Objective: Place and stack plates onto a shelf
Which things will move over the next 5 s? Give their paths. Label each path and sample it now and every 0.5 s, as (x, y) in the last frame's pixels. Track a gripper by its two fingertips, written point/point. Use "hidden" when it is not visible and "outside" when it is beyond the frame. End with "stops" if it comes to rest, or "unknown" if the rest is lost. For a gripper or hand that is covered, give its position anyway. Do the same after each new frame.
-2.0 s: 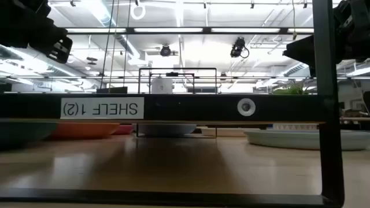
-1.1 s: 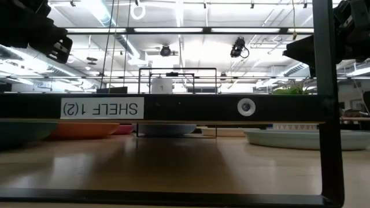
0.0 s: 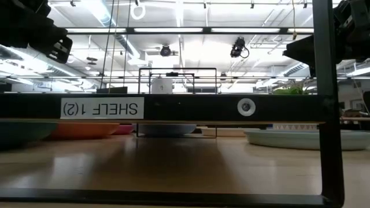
peach plate: hidden hidden hidden hidden hidden hidden (280, 122) (227, 102) (184, 87) hidden hidden
robot's left gripper: (66, 33)/(52, 24) outside outside outside outside outside outside outside outside outside outside
robot's right gripper: (286, 49)/(283, 54) (285, 46)/(283, 51) (276, 60)/(277, 63) (274, 101)/(277, 102) (271, 124)/(275, 121) (280, 139)/(283, 137) (284, 111)/(284, 110) (259, 80)/(258, 80) (199, 99)/(198, 98) (192, 112)/(191, 111) (200, 101)/(195, 99)

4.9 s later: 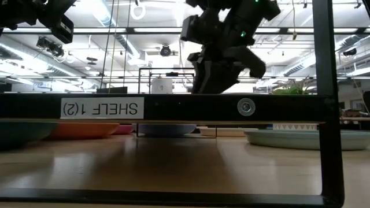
pale green plate: (308, 139) (308, 139) (308, 139) (308, 139) (308, 139) (302, 127) (257, 86) (188, 73) (178, 92) hidden hidden
robot's right gripper: (196, 105)/(192, 103) (239, 112)/(234, 108) (261, 120)/(257, 117) (292, 125)/(285, 125) (309, 137)/(300, 136) (315, 149)/(310, 147) (272, 78)/(272, 78) (202, 72)/(201, 72) (191, 96)/(189, 95) (213, 94)/(210, 92) (223, 87)/(221, 85)

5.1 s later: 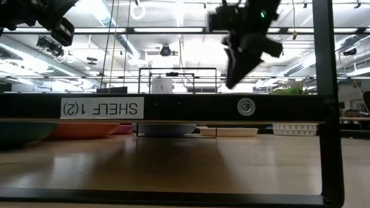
beige plate: (229, 132) (229, 132) (229, 132) (230, 132) (232, 110) (213, 56) (184, 41) (172, 83) (175, 98) hidden hidden
robot's right gripper: (230, 89)/(228, 87) (247, 113)/(246, 110) (246, 122)/(244, 118) (247, 134)/(246, 130) (247, 126)/(247, 126) (215, 47)/(215, 47) (197, 20)/(196, 19) (190, 86)/(189, 85) (191, 90)/(188, 89) (169, 84)/(169, 83) (172, 74)/(172, 73)

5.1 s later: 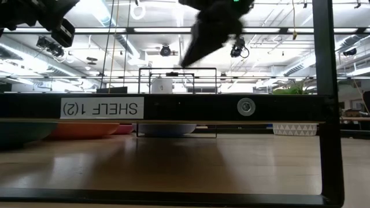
light orange plate: hidden hidden hidden hidden (338, 71) (291, 71) (213, 72) (187, 92) hidden hidden hidden
robot's left gripper: outside (81, 2)/outside outside outside outside (82, 1)/outside (82, 2)/outside (82, 2)/outside (82, 6)/outside (82, 6)/outside (90, 9)/(84, 0)
robot's right gripper: (182, 67)/(181, 66) (298, 76)/(287, 80) outside/(361, 120) outside (350, 98)/(350, 98) (262, 69)/(262, 69) (231, 76)/(231, 76) (218, 78)/(220, 79) (220, 75)/(224, 77) (246, 74)/(246, 74) (235, 78)/(235, 78)

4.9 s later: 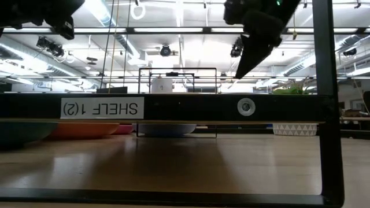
red-orange deep plate: (78, 129) (78, 129) (78, 129) (78, 129) (73, 109) (92, 56) (131, 29) (135, 47) (145, 57) (155, 66) (161, 72)
black metal-framed shelf: (165, 109) (165, 109) (165, 109) (165, 109) (165, 109) (165, 109) (165, 109) (168, 109) (176, 109) (185, 110) (190, 110)
robot's left gripper: (85, 0)/outside (80, 70)/(75, 61) (95, 109)/(95, 106) (77, 135)/(78, 139) (75, 129)/(76, 130) (87, 20)/(86, 18) (78, 10)/(75, 9) (46, 59)/(39, 60) (71, 55)/(55, 54) outside outside
robot's right gripper: (237, 79)/(237, 79) (239, 84)/(239, 84) (228, 89)/(228, 89) (237, 93)/(237, 92) (241, 94)/(241, 93) (242, 94)/(242, 93) (272, 79)/(272, 79) (272, 79)/(272, 79) (272, 79)/(272, 79) (272, 79)/(272, 79) (267, 77)/(267, 77)

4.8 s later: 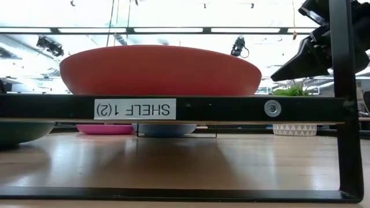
dark green deep plate: (5, 132) (6, 131) (30, 113) (88, 71) (147, 29) (153, 42) (161, 66) stops
robot's left gripper: outside outside outside (46, 5)/(42, 5) (72, 42)/(68, 42) (77, 36)/(53, 32) (75, 48)/(55, 47) (97, 87)/(93, 90) (106, 107)/(105, 111) (105, 117)/(104, 122) (100, 128)/(99, 133)
robot's right gripper: (271, 80)/(271, 79) (263, 78)/(263, 78) stops

